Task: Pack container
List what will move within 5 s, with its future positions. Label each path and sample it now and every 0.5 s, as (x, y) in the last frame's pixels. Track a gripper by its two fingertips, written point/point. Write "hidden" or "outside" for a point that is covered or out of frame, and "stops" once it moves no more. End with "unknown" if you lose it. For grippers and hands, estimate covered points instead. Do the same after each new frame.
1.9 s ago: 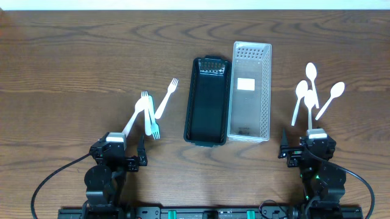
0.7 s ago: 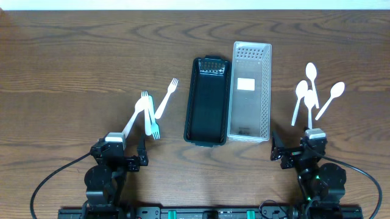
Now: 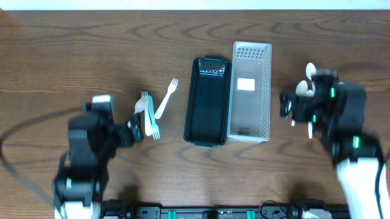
white plastic spoon: (310, 111) (310, 111) (310, 111) (310, 111) (309, 112) (285, 72) (251, 87) (246, 93) stops
robot's left gripper: (106, 116)/(138, 114) (108, 100)/(139, 97) (102, 104)/(132, 99) stops
robot's right gripper: (282, 93)/(313, 96) (300, 84)/(328, 91) (304, 102)/(325, 106) (304, 110)/(318, 113) (309, 113)/(310, 113) (288, 65)/(288, 65) (244, 82)/(252, 84) (295, 58)/(309, 61) (300, 92)/(312, 98) (297, 100)/(304, 104) (298, 100)/(303, 103)

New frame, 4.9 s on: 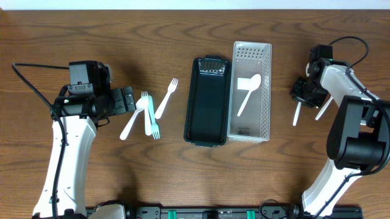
white plastic spoon: (300, 100) (301, 103) (274, 59) (255, 81) (246, 91) stops
white plastic spoon: (313, 83) (313, 83) hidden (313, 83) (313, 83) (313, 83) (311, 82) (287, 75) (264, 68) (247, 68) (242, 80)
robot's right gripper: (298, 100)/(303, 103) (301, 101)/(301, 101) (269, 65)/(269, 66) (249, 77)/(260, 78) (325, 74)/(340, 81) (311, 82)/(324, 85) (309, 85)/(319, 87) (313, 89)/(313, 90) (292, 52)/(293, 52) (235, 83)/(244, 84) (315, 61)/(332, 67)

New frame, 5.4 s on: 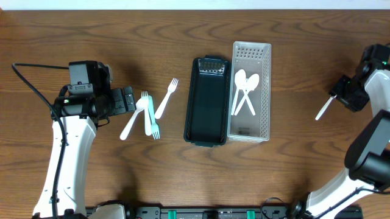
white plastic spoon: (331, 99) (331, 99) (330, 97) (311, 82) (258, 76) (241, 92) stops
robot's left gripper: (102, 104)/(132, 99) (102, 104)/(132, 99) (102, 104)/(132, 99) (102, 104)/(132, 99) (104, 113)/(133, 105) (102, 104)/(131, 95) (116, 109)/(138, 110) (123, 102)/(141, 111) (123, 107)/(138, 114) (129, 112)/(139, 117) (129, 121)/(131, 122)
robot's right gripper: (334, 96)/(346, 105) (331, 94)/(341, 102) (332, 99)/(334, 101) (314, 68)/(315, 68) (248, 76)/(259, 79) (286, 53)/(308, 59) (336, 68)/(356, 81) stops

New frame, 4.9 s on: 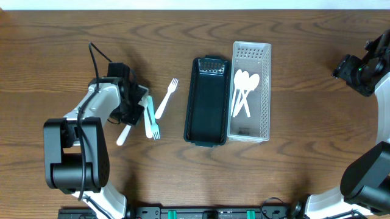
thick-handled white spoon: (130, 123) (144, 100) (199, 97) (201, 102) (203, 107) (205, 113) (205, 113) (205, 113) (205, 113) (202, 112) (200, 111)
white plastic fork: (146, 116) (144, 119) (144, 119) (144, 119) (144, 119) (144, 119) (144, 119) (143, 116) (176, 98) (205, 98) (208, 111)
robot's left gripper: (132, 120)/(133, 121) (145, 84)/(147, 85) (199, 93)/(201, 94) (189, 84)/(211, 89) (129, 106)/(151, 100) (130, 115)/(147, 110) (134, 115)/(146, 112) (141, 120)/(143, 119) (172, 73)/(174, 72) (201, 93)/(210, 95) (164, 76)/(181, 79)

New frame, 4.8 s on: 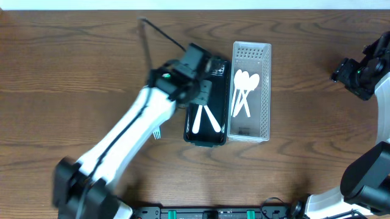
white plastic fork: hidden (166, 99) (166, 99) (166, 99) (163, 102) (198, 71) (207, 116) stops
robot's left gripper: (188, 87)/(203, 91) (155, 83)/(169, 88) (158, 94)/(170, 99) (164, 98)/(169, 100) (160, 103)/(163, 104) (199, 76)/(202, 77) (191, 84)/(201, 86) (141, 98)/(154, 98) (143, 111)/(156, 111) (146, 123)/(157, 122) (158, 130)/(167, 129)

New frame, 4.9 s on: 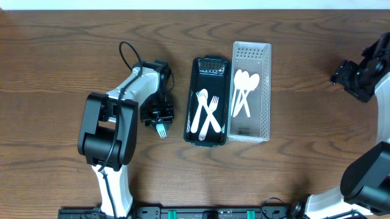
mint green plastic fork: (157, 117) (160, 116) hidden hidden hidden (197, 96) (191, 97) stops
robot's left gripper: (156, 130)/(167, 129) (160, 130)/(166, 129) (161, 105)/(167, 104) (206, 92)/(212, 94) (198, 87)/(215, 93) (152, 65)/(172, 67) (130, 74)/(150, 74) (117, 66)/(139, 69) (48, 83)/(101, 87) (42, 116)/(96, 119) (42, 117)/(96, 120)
robot's right gripper: (332, 77)/(351, 90) (332, 77)/(351, 90) (332, 77)/(352, 90) (332, 77)/(352, 90) (334, 78)/(348, 87) (292, 81)/(292, 81) (259, 77)/(259, 77) (293, 68)/(293, 68) (356, 53)/(356, 53) (334, 111)/outside (324, 126)/(375, 122)

